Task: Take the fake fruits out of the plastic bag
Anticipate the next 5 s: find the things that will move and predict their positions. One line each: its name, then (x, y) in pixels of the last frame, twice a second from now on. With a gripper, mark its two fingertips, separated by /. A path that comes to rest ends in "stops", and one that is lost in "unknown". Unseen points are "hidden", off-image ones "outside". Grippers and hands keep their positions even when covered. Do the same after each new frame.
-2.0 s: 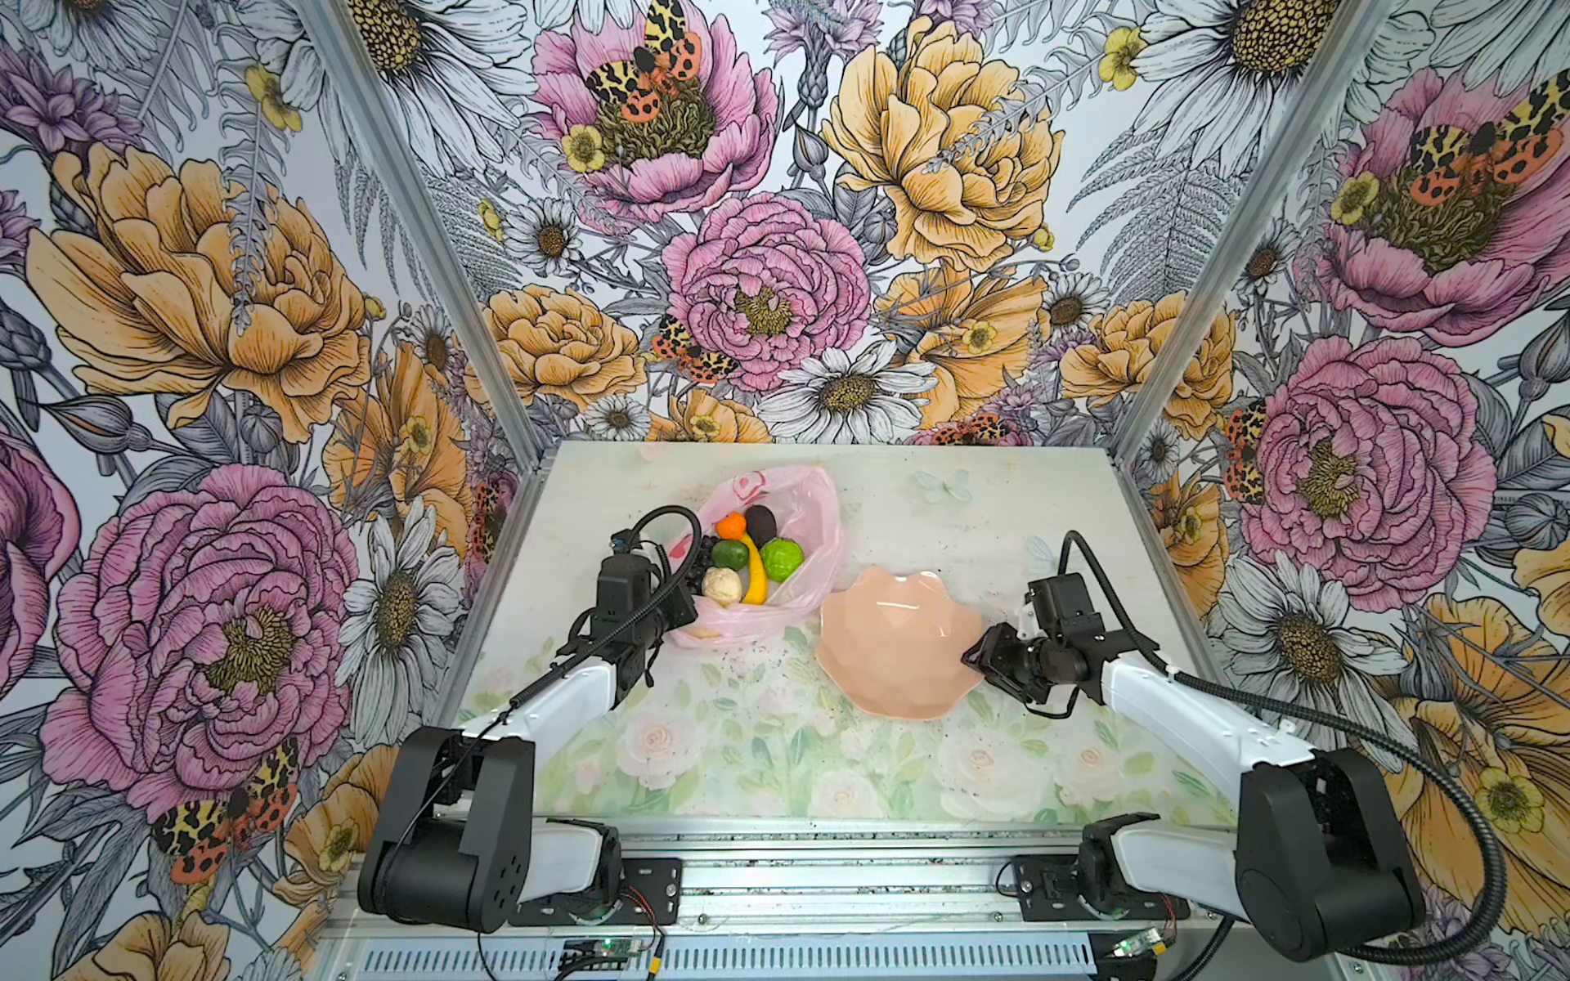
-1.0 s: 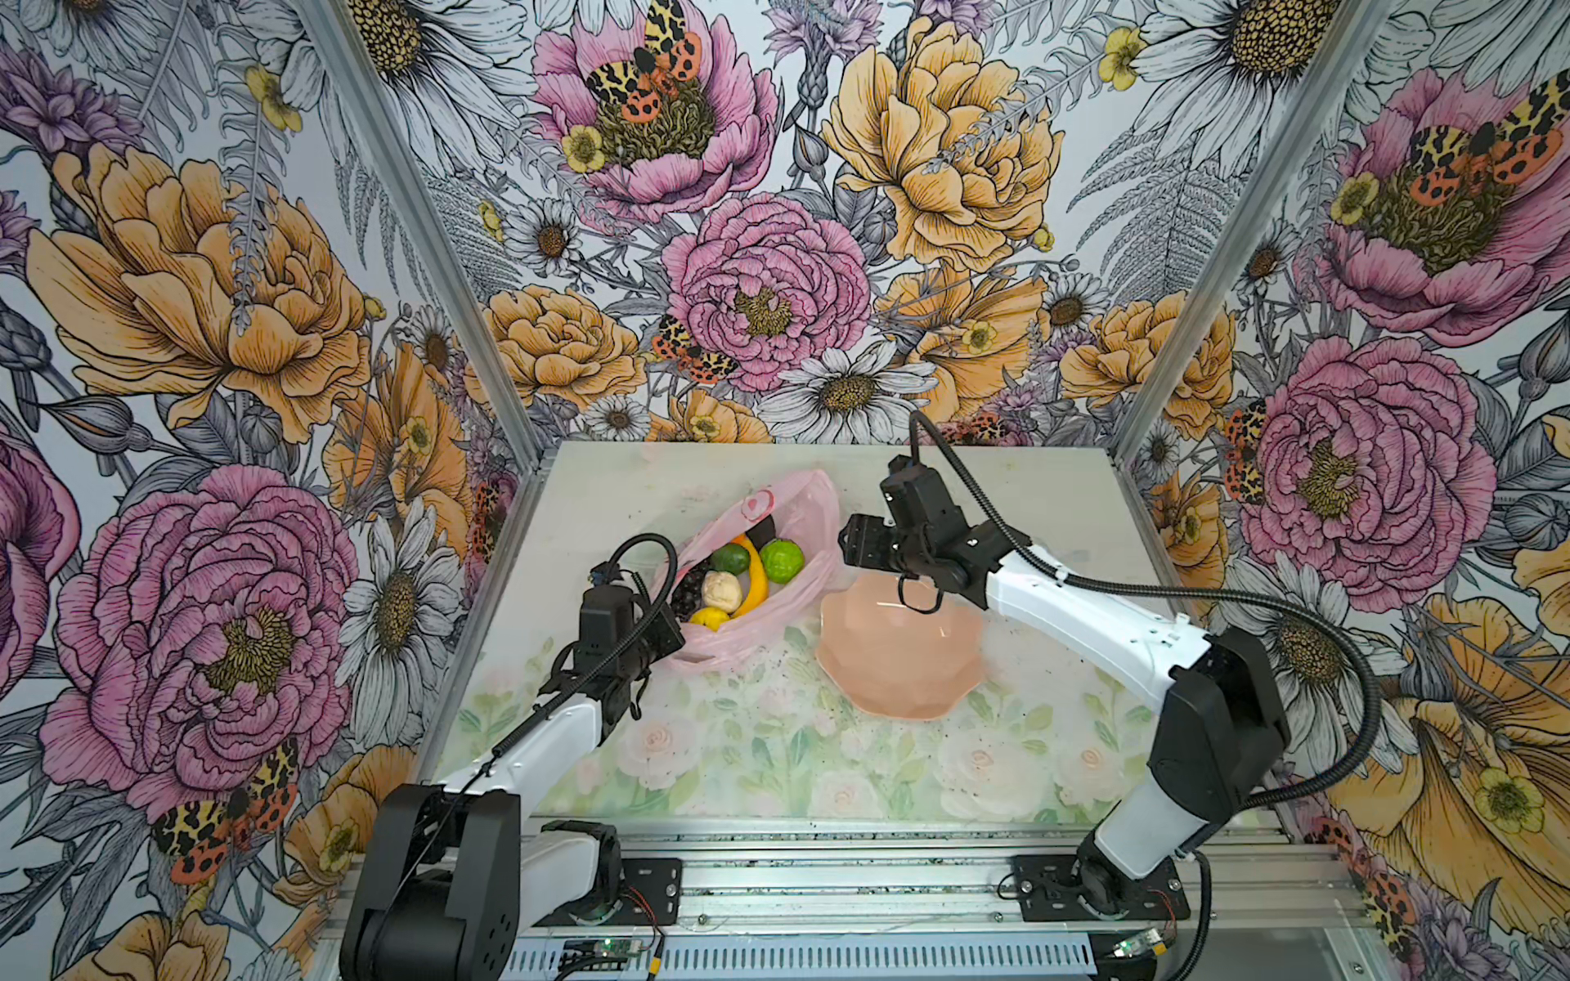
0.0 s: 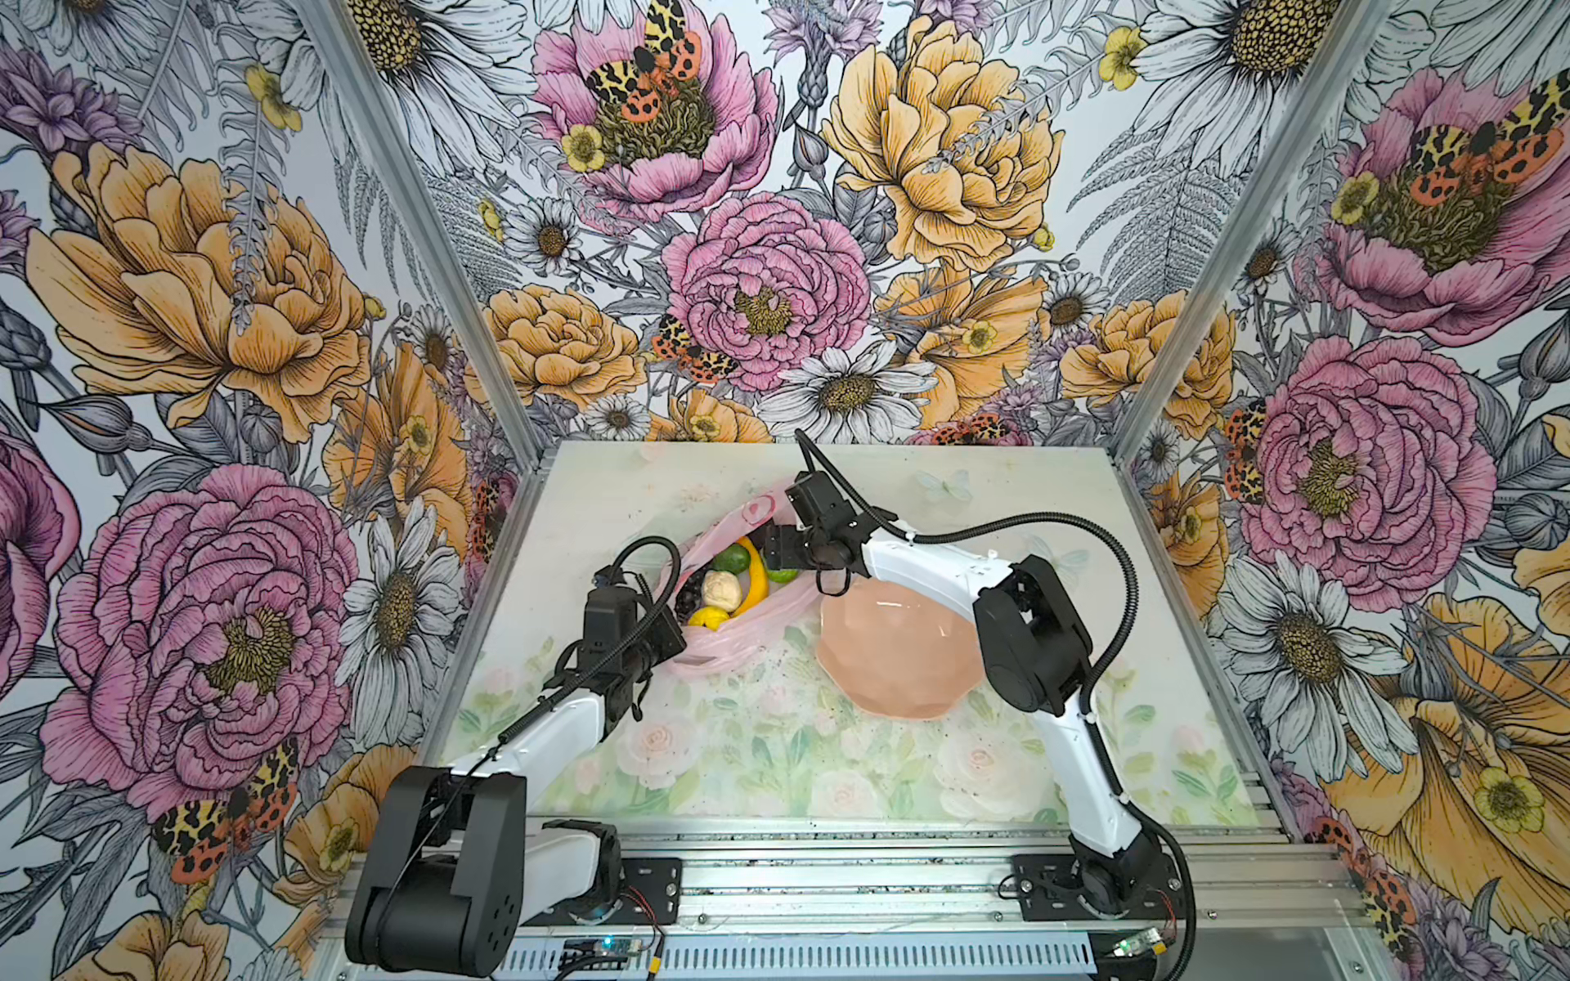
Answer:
light green fruit: (780, 562) (778, 562) (778, 562) (778, 562) (778, 562) (778, 559) (813, 563) (871, 605) (902, 633) stops
robot's right gripper: (767, 549)/(810, 550) (763, 549)/(799, 549) (762, 549)/(798, 549) (760, 550)/(799, 549) (762, 549)/(796, 548) (762, 546)/(796, 544) (796, 544)/(833, 540) (857, 592)/(895, 587) (887, 618)/(926, 614) stops

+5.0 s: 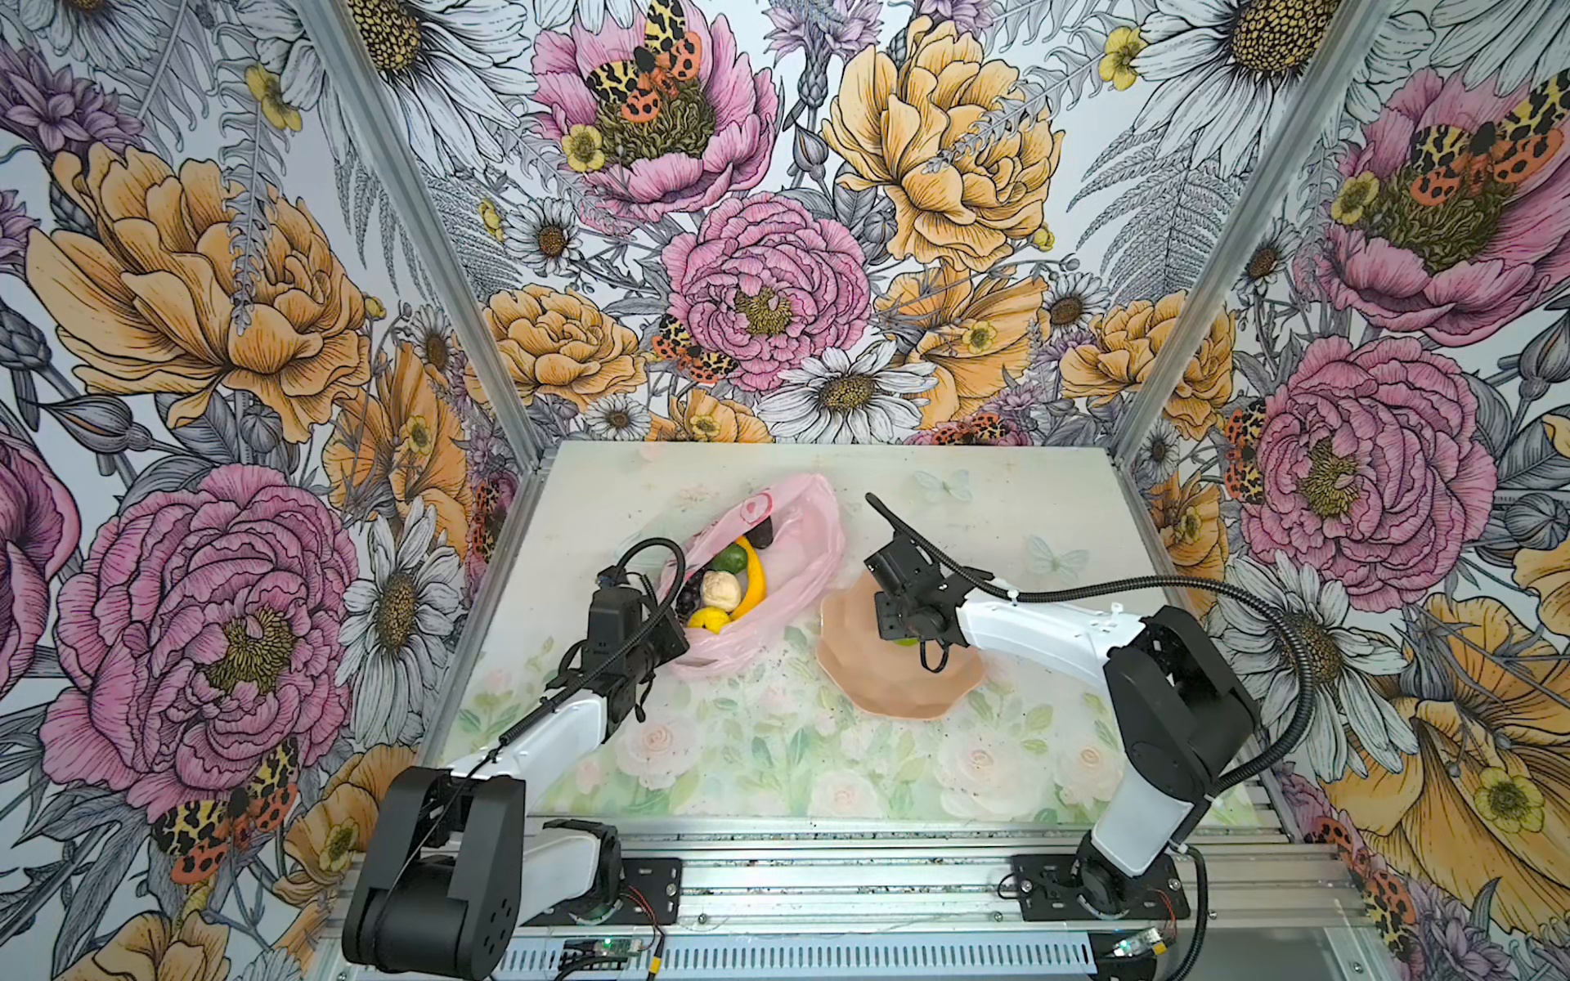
pink plastic bag: (756, 574) (756, 574) (749, 579) (742, 583) (736, 592) (739, 599) (741, 603) (741, 603) (741, 603) (743, 593) (745, 583)
dark green lime: (729, 562) (729, 562) (726, 569) (723, 577) (715, 592) (712, 596) (716, 596) (716, 596) (719, 596) (737, 576) (786, 585)
cream pear: (719, 591) (719, 591) (718, 599) (717, 606) (711, 624) (709, 630) (711, 633) (711, 633) (711, 630) (713, 624) (716, 613)
yellow banana: (751, 579) (751, 579) (748, 582) (745, 584) (740, 598) (739, 609) (743, 615) (746, 613) (748, 608) (754, 600) (756, 591)
yellow lemon: (709, 620) (709, 620) (705, 627) (701, 634) (694, 647) stops
robot's left gripper: (676, 622)/(676, 622) (676, 622)/(676, 622) (676, 622)/(676, 622) (678, 638)/(678, 638) (647, 651)/(647, 651) (657, 660)/(657, 660) (672, 657)/(672, 657) (673, 657)/(673, 657) (673, 657)/(673, 657) (677, 639)/(677, 639) (683, 611)/(683, 611)
robot's right gripper: (889, 612)/(927, 608) (882, 612)/(931, 606) (878, 602)/(931, 596) (885, 535)/(946, 526) (757, 577)/(800, 559) (716, 611)/(753, 597) (705, 594)/(744, 591) (700, 590)/(736, 592) (704, 589)/(735, 591) (716, 573)/(746, 570) (767, 571)/(799, 566)

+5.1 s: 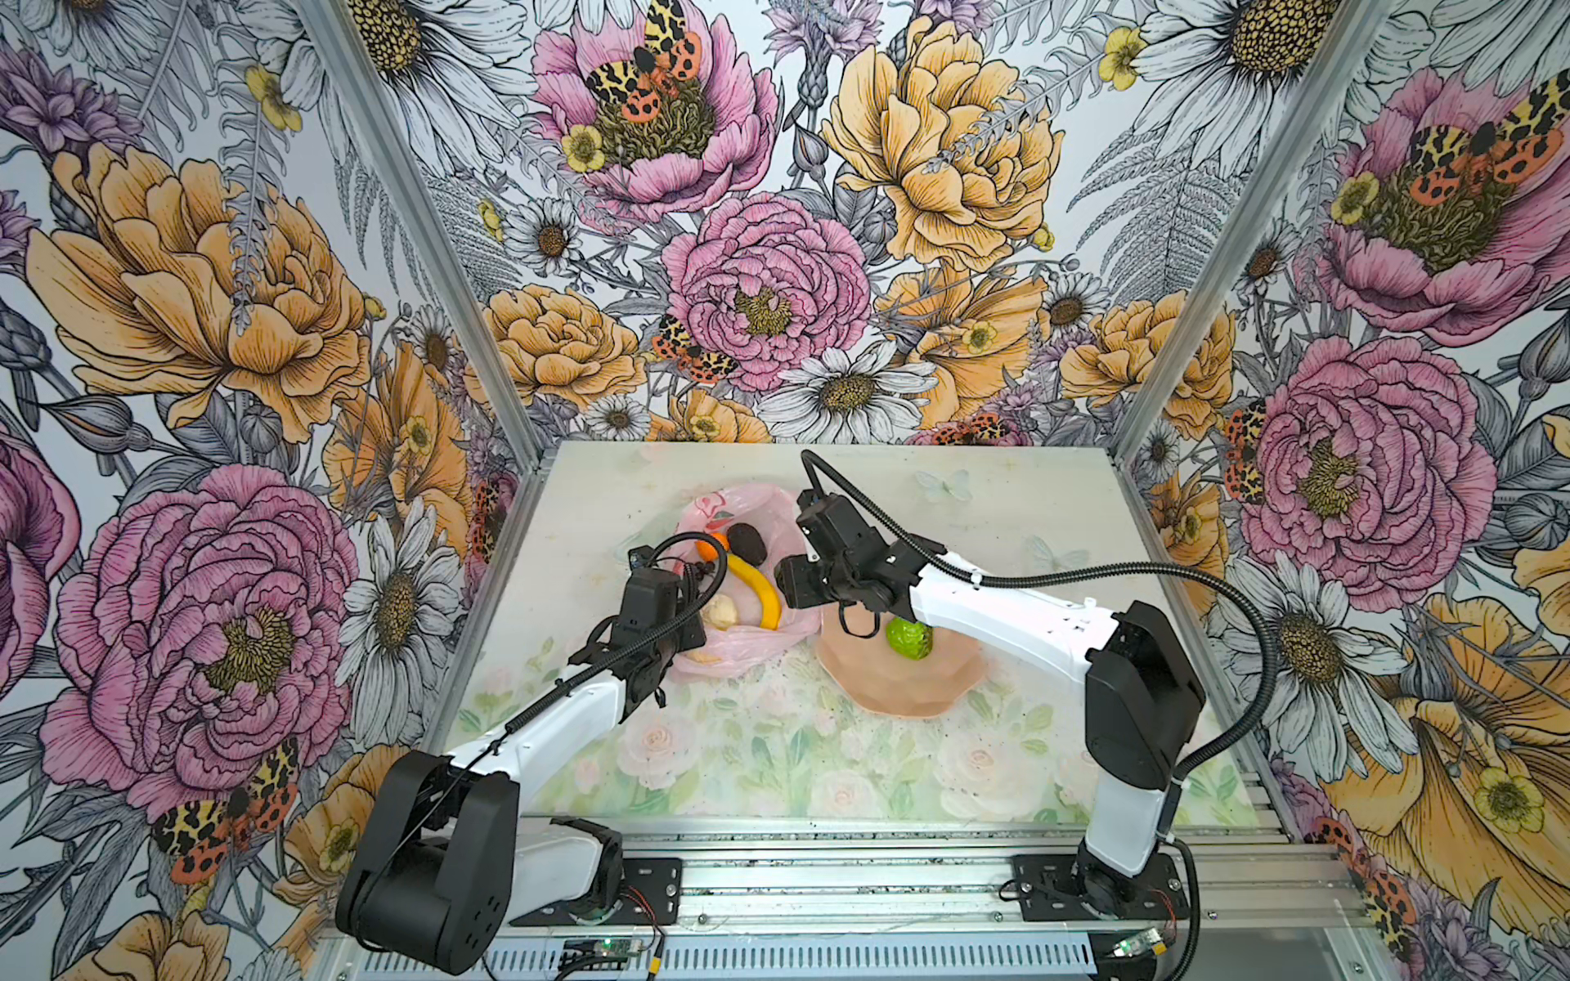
dark green lime: (797, 589) (857, 640) (905, 670) stops
robot's left gripper: (683, 611)/(683, 611) (683, 610)/(683, 610) (683, 610)/(683, 610) (683, 611)/(683, 611) (683, 611)/(683, 611) (683, 611)/(683, 611) (683, 611)/(683, 611) (684, 611)/(684, 611) (688, 650)/(689, 650) stops
robot's right gripper: (780, 582)/(812, 575) (842, 646)/(874, 637) (899, 681)/(931, 673) (917, 680)/(950, 671) (913, 675)/(948, 664) (905, 677)/(945, 664) (896, 681)/(951, 663) (891, 672)/(947, 656) (821, 590)/(874, 578) (743, 575)/(783, 563) (747, 546)/(779, 540)

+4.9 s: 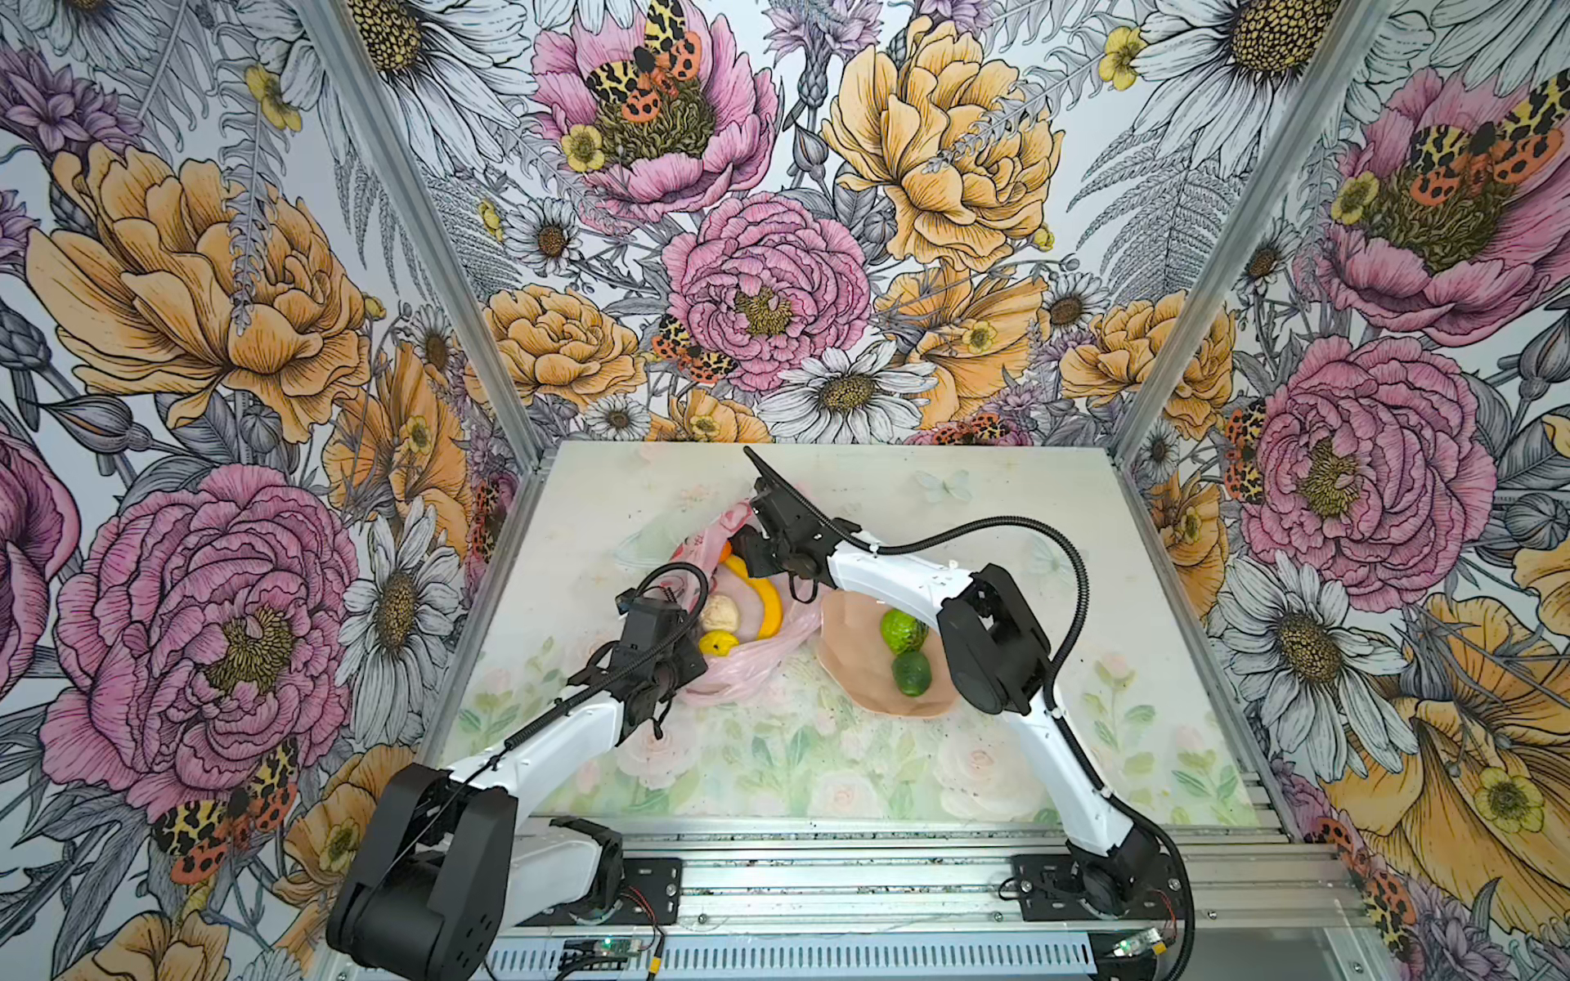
black avocado: (748, 544) (748, 544) (748, 544) (748, 544) (745, 543) (743, 546) (766, 563) (804, 591) (844, 622) (873, 654) (874, 665)
robot's left gripper: (687, 655)/(688, 655) (684, 658)/(685, 658) (684, 658)/(684, 658) (684, 664)/(684, 664) (684, 659)/(684, 659) (684, 656)/(684, 656) (682, 657)/(682, 657) (676, 632)/(677, 632) stops
robot's right gripper: (746, 552)/(779, 544) (734, 540)/(765, 534) (736, 550)/(765, 544) (733, 548)/(762, 542) (733, 546)/(764, 539) (735, 554)/(759, 548) (743, 556)/(765, 551) (766, 589)/(789, 581) (849, 638)/(873, 629) (875, 668)/(901, 661) (866, 682)/(892, 677)

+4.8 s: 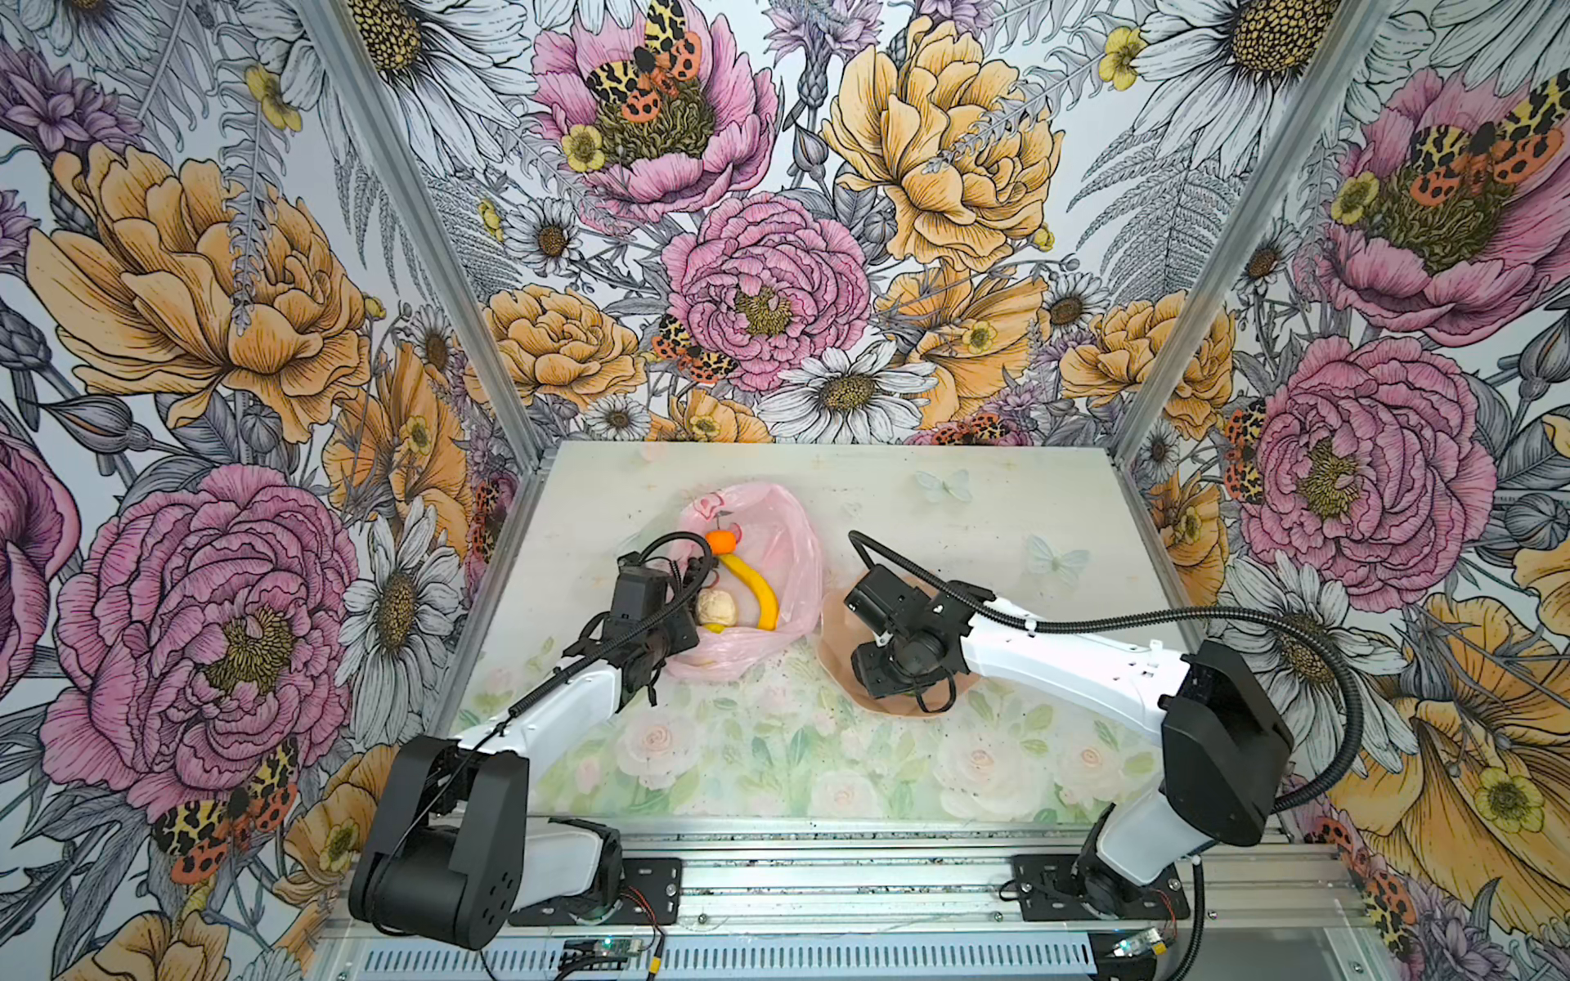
cream pear: (714, 606) (714, 606) (714, 606) (714, 606) (716, 608) hidden (721, 611) (721, 608) (726, 596) (767, 601) (840, 606)
dark purple grapes: (692, 581) (692, 581) (692, 581) (692, 589) (692, 609) (692, 615) (692, 616) (692, 616) (692, 605) (693, 594) (694, 586)
robot's left gripper: (677, 621)/(677, 621) (677, 621)/(677, 621) (677, 622)/(677, 622) (682, 632)/(682, 632) (677, 661)/(677, 661) (679, 672)/(679, 671) (678, 671)/(678, 671) (678, 671)/(678, 671) (676, 664)/(677, 664) (672, 638)/(672, 638) (672, 642)/(672, 642)
robot's right gripper: (870, 681)/(896, 675) (872, 681)/(899, 676) (872, 680)/(904, 674) (872, 655)/(913, 646) (770, 589)/(810, 578) (710, 613)/(754, 598) (700, 611)/(739, 603) (697, 615)/(729, 610) (706, 611)/(736, 604) (736, 610)/(766, 598) (826, 607)/(859, 595)

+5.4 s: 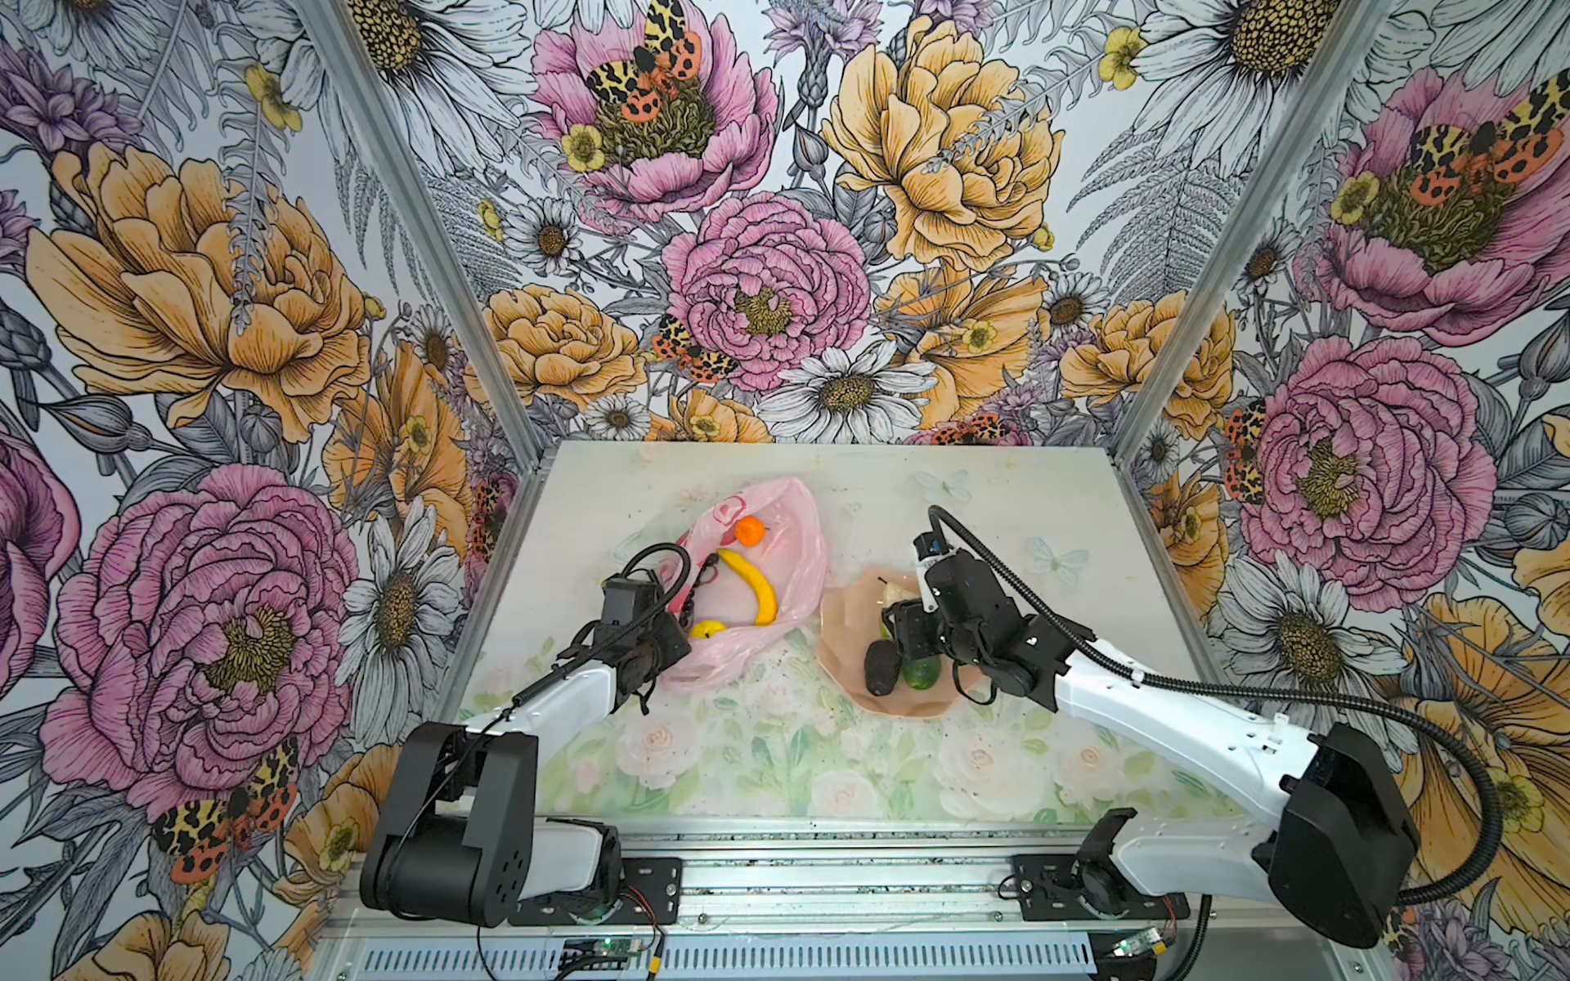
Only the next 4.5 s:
cream pear: (905, 616) (927, 628) (933, 625) (939, 622) (940, 626) stops
robot's right gripper: (886, 615)/(920, 608) (905, 632)/(936, 621) (917, 643)/(947, 627) (920, 655)/(942, 625) (940, 644)/(956, 611) (935, 658)/(947, 626) (932, 670)/(954, 614) (931, 620)/(969, 568) (949, 594)/(1003, 604) (928, 636)/(982, 660)

